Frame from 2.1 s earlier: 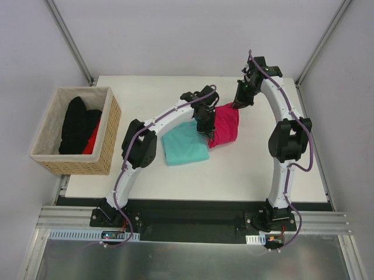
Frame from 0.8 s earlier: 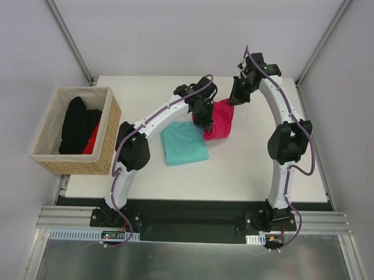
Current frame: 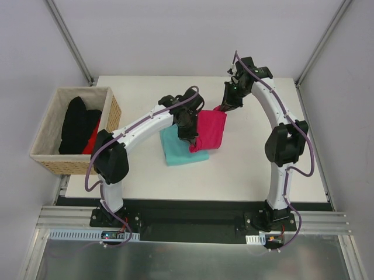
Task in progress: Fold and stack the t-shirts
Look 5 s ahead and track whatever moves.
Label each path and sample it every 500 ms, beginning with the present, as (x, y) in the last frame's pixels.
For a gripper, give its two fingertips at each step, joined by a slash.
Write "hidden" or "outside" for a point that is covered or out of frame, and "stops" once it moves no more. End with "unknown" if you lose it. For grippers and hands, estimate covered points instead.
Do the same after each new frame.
pink t-shirt: (208, 129) (203, 133) (196, 137) (190, 140) (187, 143) stops
teal t-shirt: (184, 143) (184, 143) (181, 144) (178, 146) stops
robot's left gripper: (194, 144)/(195, 144) (190, 146)/(190, 146) (181, 150)/(182, 150) (175, 154)/(175, 154) (169, 156)/(180, 154) (164, 146)/(176, 143) (153, 144)/(164, 140) (161, 142)/(166, 140) (163, 138)/(165, 137) (167, 134)/(169, 133) (169, 131)/(169, 131)
robot's right gripper: (221, 112)/(221, 112) (216, 115)/(216, 115) (209, 121)/(209, 121) (201, 126)/(203, 126) (199, 128)/(206, 129) (204, 109)/(213, 110) (211, 114)/(217, 115) (214, 118)/(218, 118) (214, 125)/(216, 125) (209, 133)/(211, 133) (205, 134)/(207, 135)

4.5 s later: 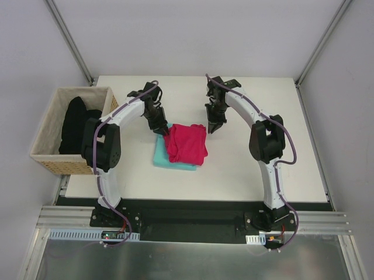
pink t-shirt: (186, 144) (186, 144) (185, 144) (185, 143) (185, 143) (185, 143) (185, 144) (183, 146) (179, 149) stops
robot's left gripper: (166, 134)/(169, 133) (169, 132)/(169, 131) (163, 135)/(164, 135) (156, 129)/(161, 127) (150, 137)/(154, 136) (145, 143)/(149, 141) (147, 143)/(151, 142) (152, 144)/(156, 142) (157, 145)/(161, 143) (157, 140)/(161, 139) (154, 143)/(158, 141)
robot's right gripper: (210, 132)/(211, 133) (206, 134)/(207, 134) (196, 134)/(197, 134) (212, 133)/(214, 133) (213, 135)/(214, 135) (210, 138)/(212, 138) (206, 141)/(207, 141) (196, 144)/(198, 144) (189, 149)/(190, 149) (203, 132)/(207, 131) (207, 128)/(207, 128)

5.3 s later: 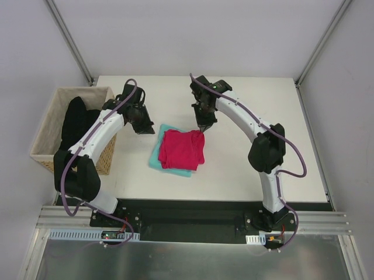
robot's left gripper: (154, 132)/(154, 132) (166, 144)/(166, 144) (170, 150)/(170, 150) (172, 151)/(173, 151) (169, 147)/(169, 147) (165, 148)/(175, 145) (161, 130)/(172, 127) (154, 124)/(164, 121) (152, 123)/(163, 120) (147, 121)/(157, 117) (145, 122)/(156, 119)
robot's right gripper: (202, 132)/(202, 132) (193, 136)/(193, 136) (191, 136)/(191, 136) (190, 143)/(190, 143) (190, 142)/(190, 142) (188, 140)/(194, 139) (192, 125)/(197, 124) (181, 141)/(181, 141) (173, 147)/(173, 147) (175, 158)/(175, 158) (181, 157)/(181, 157)

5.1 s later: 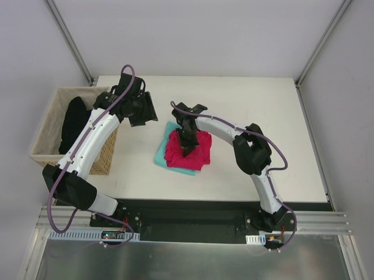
pink t-shirt: (188, 150) (194, 149) (201, 148) (205, 148) (205, 148) (205, 148) (208, 148) (220, 146) (231, 146) (237, 146) (247, 146)
teal t-shirt: (181, 149) (187, 148) (193, 147) (196, 147) (196, 147) (196, 147) (199, 148) (212, 146) (223, 145) (229, 147) (239, 147)
robot's left gripper: (145, 122)/(156, 119) (145, 121)/(157, 117) (145, 121)/(156, 117) (143, 119)/(154, 116) (135, 119)/(145, 116) stops
robot's right gripper: (185, 156)/(185, 156) (193, 156)/(193, 156) (200, 154)/(203, 154) (197, 141)/(197, 141) (179, 145)/(179, 145) (171, 150)/(171, 150) (176, 155)/(176, 155) (189, 150)/(189, 150) (207, 140)/(207, 140) (212, 146)/(212, 146) (224, 145)/(224, 145)

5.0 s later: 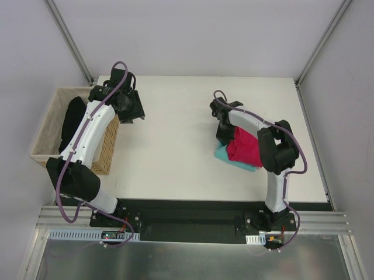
pink t-shirt: (248, 146) (256, 147) (262, 148) (273, 148) (283, 149) (293, 150) (295, 150) (297, 150) (299, 151) (301, 151) (304, 152)
teal t-shirt: (240, 147) (247, 148) (253, 149) (263, 149) (273, 150) (282, 151) (284, 151) (287, 151) (289, 151) (291, 151) (293, 152)
robot's right gripper: (225, 144)/(225, 144) (233, 145)/(233, 145) (239, 146)/(239, 146) (249, 149)/(249, 149) (259, 150)/(259, 150) (271, 151)/(271, 151) (273, 150)/(273, 150) (276, 151)/(276, 151) (277, 150)/(277, 150) (281, 151)/(281, 151) (275, 143)/(276, 144)

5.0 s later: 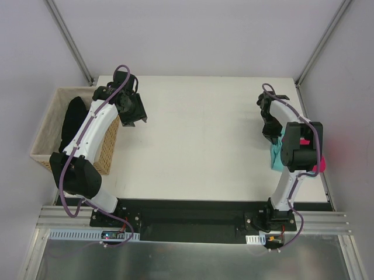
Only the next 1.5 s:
robot's left gripper: (135, 124)/(145, 121) (135, 126)/(145, 122) (128, 123)/(141, 119) (118, 116)/(137, 111)
robot's right gripper: (275, 143)/(276, 144) (251, 128)/(257, 128) (244, 110)/(254, 111) (235, 103)/(256, 104)

